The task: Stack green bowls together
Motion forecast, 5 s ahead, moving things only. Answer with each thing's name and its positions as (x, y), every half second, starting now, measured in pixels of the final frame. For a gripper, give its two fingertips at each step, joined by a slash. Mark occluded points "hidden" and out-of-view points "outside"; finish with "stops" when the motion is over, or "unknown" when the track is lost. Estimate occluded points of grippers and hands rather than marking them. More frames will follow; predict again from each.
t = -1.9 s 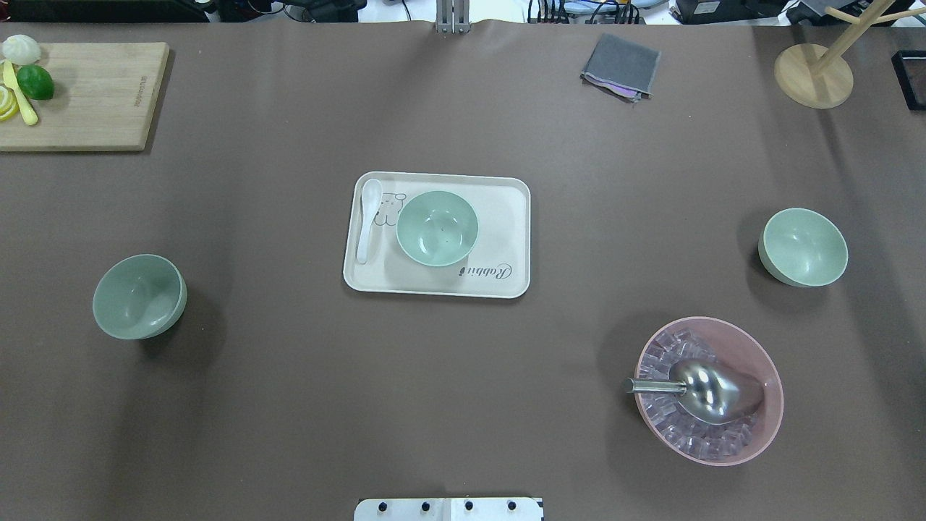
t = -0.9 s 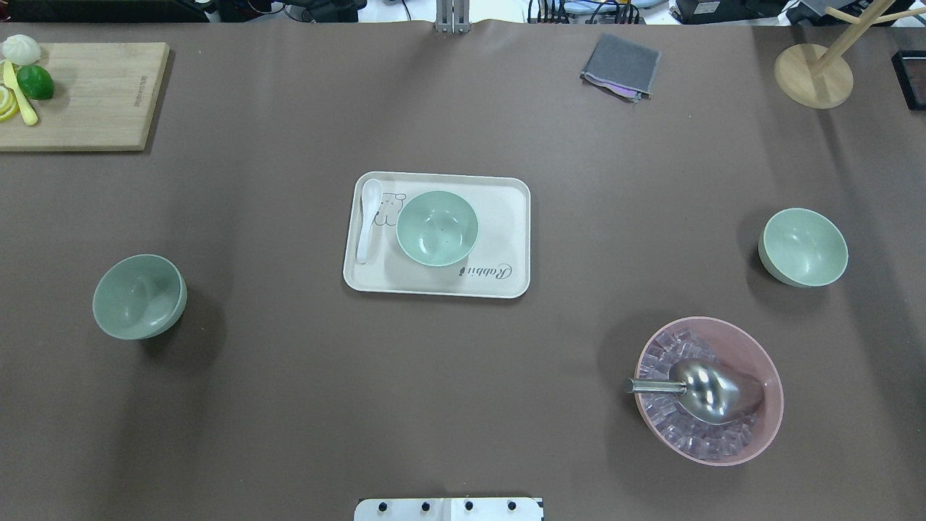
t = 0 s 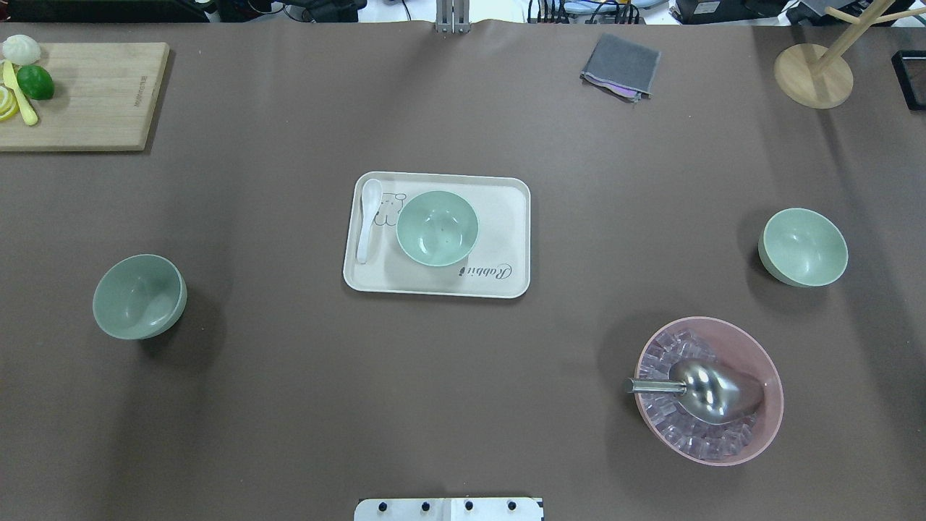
green bowl: (803, 247) (803, 247) (803, 247) (803, 247) (803, 247) (803, 247) (803, 247) (780, 231) (716, 185) (625, 154) (563, 153)
robot's left gripper: outside outside outside outside outside/(27, 178) outside/(32, 179) outside/(32, 180) outside/(46, 189) (54, 253)/(108, 252) (64, 288)/(109, 289) (79, 294)/(115, 295)
robot's right gripper: outside outside outside (912, 204)/outside (850, 234)/(899, 227) (819, 237)/(865, 231) (818, 243)/(845, 241) (815, 237)/(818, 237) (749, 196)/(751, 196) (660, 164)/(662, 164) (583, 166)/(586, 167)

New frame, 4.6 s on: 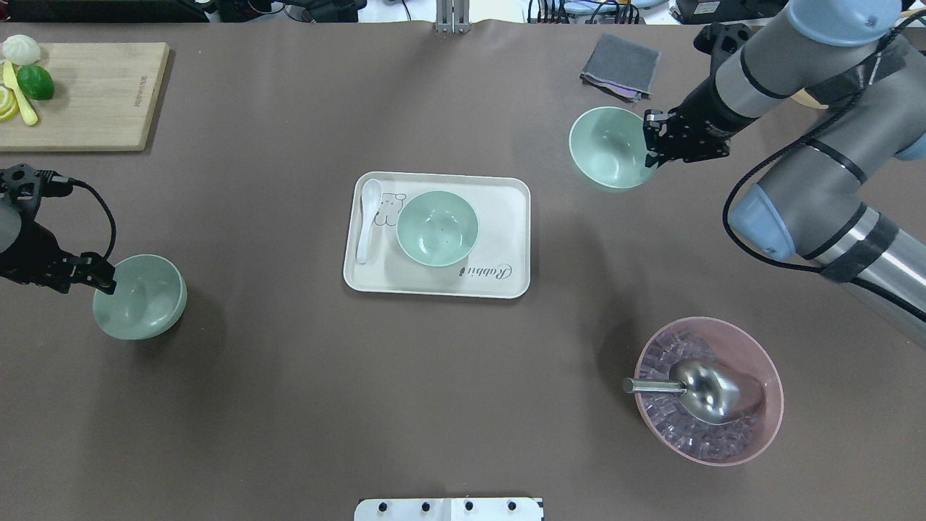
green bowl: (612, 149) (555, 154) (498, 159) (454, 169) (430, 181) (425, 192) (428, 202) (434, 217) (437, 224) stops
green bowl: (140, 297) (141, 297) (142, 297) (154, 298) (167, 301) (174, 303) (177, 304) (201, 288) (271, 240) (355, 199) (421, 194)
robot's left gripper: (67, 289)/(111, 290) (80, 294)/(115, 295) (90, 292)/(121, 294) (115, 299)/(117, 299) (125, 302)/(127, 302) (130, 305)/(132, 305) (134, 305)/(136, 305) (143, 300)/(146, 300) (226, 247)/(228, 247) (322, 192)/(324, 192) (388, 202)/(390, 201)
robot's right gripper: (648, 163)/(650, 164) (575, 167)/(577, 168) (533, 173)/(535, 174) (493, 188)/(495, 189) (465, 198)/(467, 199) (465, 208)/(467, 209) (466, 218)/(469, 219) (465, 220)/(474, 224) (461, 200)/(507, 219) (569, 162)/(620, 185) (641, 164)/(693, 179)

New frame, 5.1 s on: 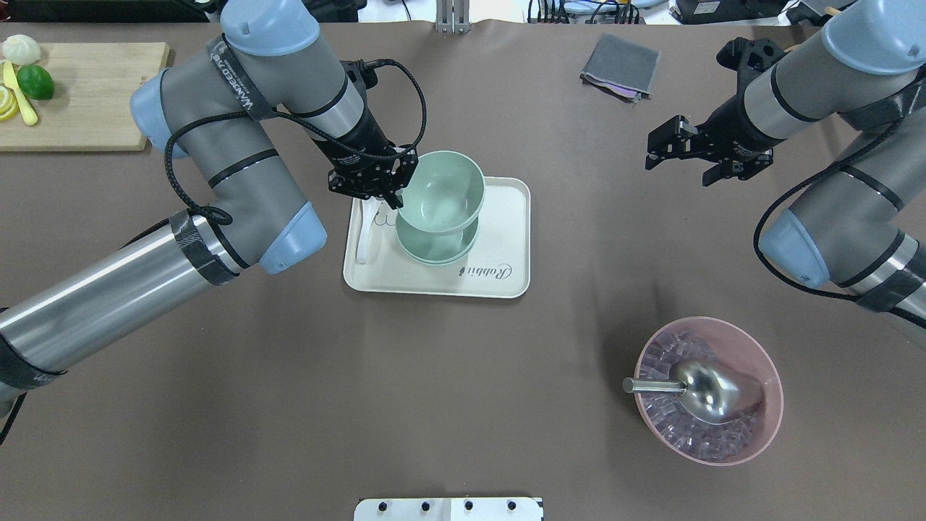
green bowl: (440, 192) (444, 199) (446, 206) (441, 211) (437, 216) stops
robot's left gripper: (395, 205)/(397, 204) (406, 213)/(408, 212) (400, 215)/(402, 215) (395, 217)/(399, 216) (365, 201)/(414, 186) (232, 164)/(285, 154) (21, 165)/(74, 177) outside outside outside outside
robot's right gripper: (648, 165)/(700, 180) (656, 166)/(708, 180) (657, 166)/(709, 180) (657, 165)/(709, 179) (673, 156)/(725, 170) (784, 145)/(837, 152) (911, 158)/outside outside outside outside outside

